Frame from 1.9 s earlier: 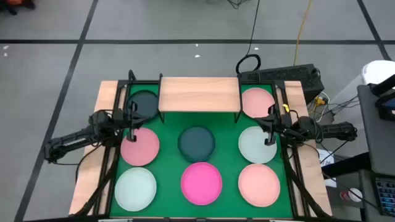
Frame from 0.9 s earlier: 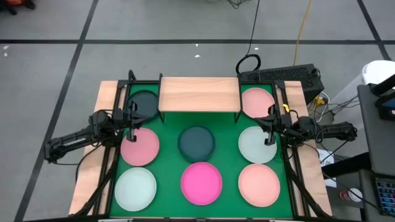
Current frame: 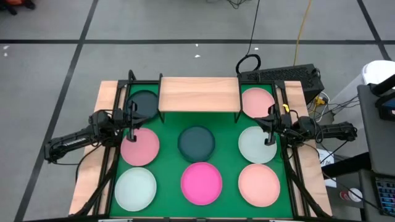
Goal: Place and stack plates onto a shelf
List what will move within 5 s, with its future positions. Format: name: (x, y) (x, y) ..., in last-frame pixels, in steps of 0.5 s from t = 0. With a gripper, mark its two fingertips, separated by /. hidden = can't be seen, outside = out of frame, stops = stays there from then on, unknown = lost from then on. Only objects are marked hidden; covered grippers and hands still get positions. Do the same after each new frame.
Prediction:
robot's right gripper: (252, 120)/(252, 120) (252, 120)/(252, 120) (252, 121)/(252, 121) (253, 117)/(253, 117) (252, 110)/(252, 110) (253, 103)/(253, 103) (252, 112)/(253, 111) (248, 118)/(251, 115) (251, 119)/(254, 116) stops

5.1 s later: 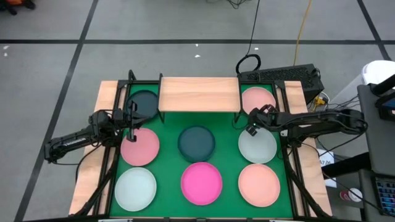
light pink plate: (258, 102) (267, 105) (267, 86) (252, 87) (236, 88) (220, 89) stops
robot's right gripper: (254, 118)/(255, 116) (253, 115)/(253, 115) (252, 96)/(252, 96) (226, 94)/(226, 94) (213, 103)/(213, 103) (213, 105)/(213, 105) (213, 105)/(213, 105) (213, 106)/(213, 105) (214, 108)/(214, 107) (227, 118)/(227, 117) (241, 115)/(242, 114)

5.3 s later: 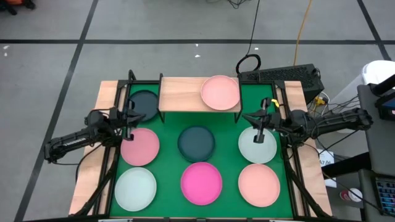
robot's left gripper: (145, 115)/(145, 115) (144, 101)/(144, 102) (153, 97)/(153, 98) (157, 100)/(157, 100) (157, 110)/(157, 110) (152, 129)/(152, 130) (150, 149)/(151, 149) (157, 161)/(157, 162) (156, 159)/(157, 162) (154, 157)/(155, 160) (151, 156)/(152, 158)

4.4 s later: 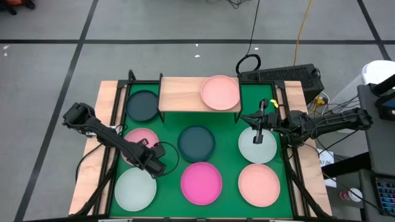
rose pink plate: (140, 147) (142, 143) (144, 140) (158, 135) (176, 126) (202, 99) (218, 84) (220, 86) (222, 88) stops
robot's left gripper: (154, 157)/(156, 160) (152, 156)/(153, 159) (151, 157)/(152, 157) (156, 159)/(157, 159) (172, 146)/(172, 146) (198, 116)/(198, 117) (211, 103)/(211, 103) (214, 103)/(214, 105) (213, 100)/(213, 103) stops

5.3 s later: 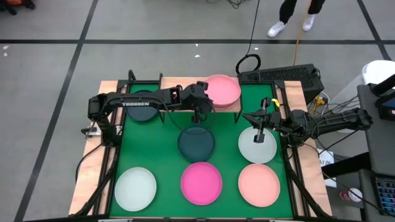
robot's left gripper: (212, 101)/(211, 104) (210, 94)/(209, 102) (199, 93)/(199, 102) (175, 108)/(177, 118) (168, 111)/(171, 120) (170, 108)/(174, 116) stops
robot's right gripper: (242, 115)/(242, 113) (242, 115)/(242, 114) (241, 116)/(241, 115) (241, 117)/(241, 116) (237, 114)/(238, 113) (230, 119)/(230, 118) (222, 123)/(222, 122) (218, 150)/(217, 145) (213, 156)/(211, 151) (211, 154)/(209, 149) (210, 150)/(210, 150)

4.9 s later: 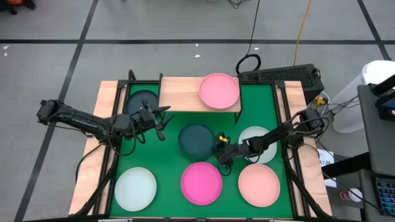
dark teal plate: (197, 142) (200, 137) (204, 124) (198, 104) (181, 92) (179, 88) (181, 84) (180, 87) stops
robot's left gripper: (171, 107)/(175, 115) (171, 107)/(175, 115) (171, 106)/(175, 114) (163, 95)/(168, 102) (144, 84)/(151, 91) (148, 88)/(154, 94) stops
robot's right gripper: (210, 151)/(209, 149) (208, 150)/(208, 150) (212, 150)/(212, 150) (204, 122)/(204, 122) (186, 114)/(186, 114) (182, 109)/(182, 109) (183, 103)/(183, 103) (182, 106)/(182, 105) (182, 107)/(182, 105) (181, 105)/(181, 101) (183, 107)/(183, 106)

